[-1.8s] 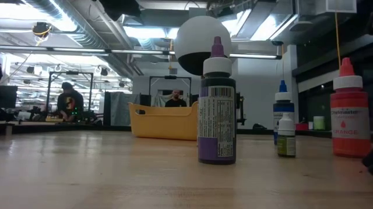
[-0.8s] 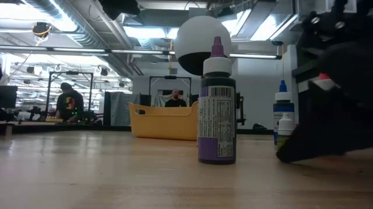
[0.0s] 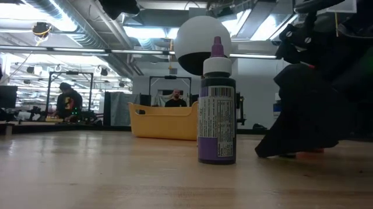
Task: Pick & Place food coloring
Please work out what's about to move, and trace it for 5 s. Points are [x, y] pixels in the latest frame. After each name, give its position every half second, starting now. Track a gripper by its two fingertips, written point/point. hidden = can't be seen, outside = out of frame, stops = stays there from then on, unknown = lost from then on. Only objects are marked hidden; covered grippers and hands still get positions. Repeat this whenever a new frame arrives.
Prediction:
small green bottle with white cap: [286, 136] [286, 136] [286, 136] [286, 136] [318, 127] hidden hidden hidden hidden hidden hidden
robot's left gripper: [138, 12]/[135, 7] [139, 13]/[136, 8] [140, 12]/[137, 7] [140, 12]/[137, 7] [140, 12]/[137, 6] [143, 10]/[140, 4] outside outside outside outside outside
robot's right gripper: [280, 184]/[294, 173] [301, 191]/[312, 179] [302, 190]/[312, 180] [305, 187]/[310, 182] [314, 168]/[317, 161] [336, 28]/[335, 28] outside outside outside outside outside

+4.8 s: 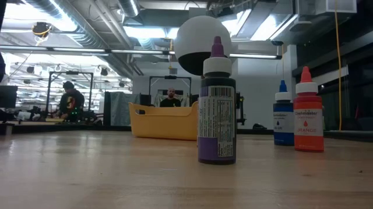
robot's left gripper: outside outside outside outside outside outside outside outside outside [156, 50]/[155, 49] [170, 86]/[169, 86]

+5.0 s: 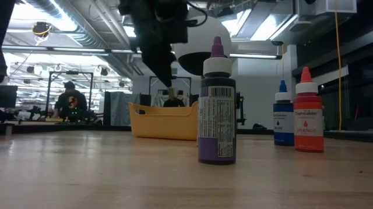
small green bottle with white cap: [171, 91] [164, 110] hidden hidden hidden hidden hidden hidden hidden hidden hidden
blue food coloring bottle: [284, 116] [284, 116] [284, 116] [284, 116] [284, 116] [284, 116] [284, 116] [284, 116] [282, 116] [283, 116] [257, 79]
robot's left gripper: [170, 86]/[169, 86] [165, 110]/[164, 110] [162, 120]/[161, 120] [162, 124]/[160, 124] [162, 122]/[161, 123] [159, 104]/[157, 104] [144, 35]/[143, 32] [125, 44]/[124, 42] [128, 42]/[126, 41] [132, 41]/[131, 39] [132, 40]/[131, 39]
robot's right gripper: outside outside outside outside outside outside [288, 6]/[281, 14] [292, 59]/[290, 72] [276, 102]/[279, 109] [275, 108]/[278, 113] [246, 59]/[248, 66]

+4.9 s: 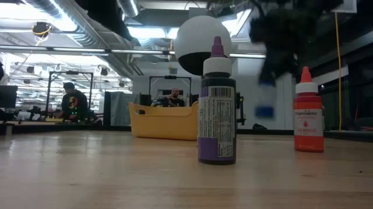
blue food coloring bottle: [266, 91] [218, 34] [185, 72] [182, 91] [179, 107] [179, 108] [179, 108] [179, 109] [179, 111] stops
robot's left gripper: [132, 40]/[131, 39] [129, 31]/[129, 30] [128, 29]/[127, 28] stops
robot's right gripper: [259, 81]/[261, 87] [213, 26]/[215, 32] [180, 64]/[182, 69] [170, 93]/[173, 96] [173, 104]/[175, 106] [172, 104]/[176, 106] [172, 103]/[175, 106] [172, 103]/[175, 106] [172, 103]/[176, 106] [171, 94]/[175, 99] [201, 49]/[203, 55]

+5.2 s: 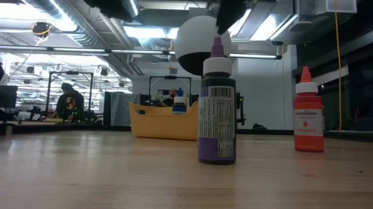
pink food coloring bottle: hidden hidden hidden hidden hidden hidden [205, 114] [200, 105] [188, 81] [176, 57] [170, 95]
robot's left gripper: [132, 22]/[130, 20] [155, 28]/[152, 25] [183, 26]/[181, 19] [192, 62]/[192, 51] [209, 97]/[211, 92] [210, 103]/[213, 100] [208, 102]/[211, 100] [206, 100]/[209, 98] [196, 32]/[198, 26] [179, 50]/[180, 48] [173, 85]/[173, 86]
robot's right gripper: [217, 29]/[219, 36] [250, 26]/[250, 37] [273, 8]/[267, 21] [281, 4]/[271, 15] [289, 8]/[277, 18] [293, 5]/[282, 17] stops

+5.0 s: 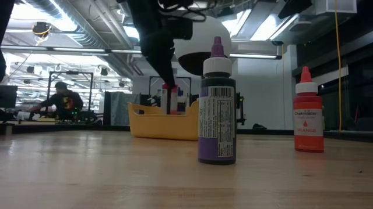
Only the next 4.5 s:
pink food coloring bottle: [170, 95] [167, 102] [168, 105] [168, 112] stops
purple food coloring bottle: [217, 107] [217, 107] [217, 107] [217, 107] [217, 107] [217, 107] [220, 108] [223, 109] [238, 137] [236, 144]
robot's left gripper: [173, 85]/[173, 86] [170, 94]/[170, 95] [171, 96]/[171, 97] [170, 97]/[171, 97] [164, 60]/[165, 58] outside [186, 30]/[188, 9] [207, 67]/[209, 49] [205, 78]/[208, 62] [175, 83]/[173, 80]
robot's right gripper: [291, 7]/[280, 18] [291, 7]/[281, 18] [291, 7]/[281, 18] [291, 7]/[281, 18] [291, 7]/[281, 18] [292, 7]/[281, 17] [296, 6]/[282, 16] [299, 4]/[284, 15] [302, 6]/[287, 17] outside/[275, 8]

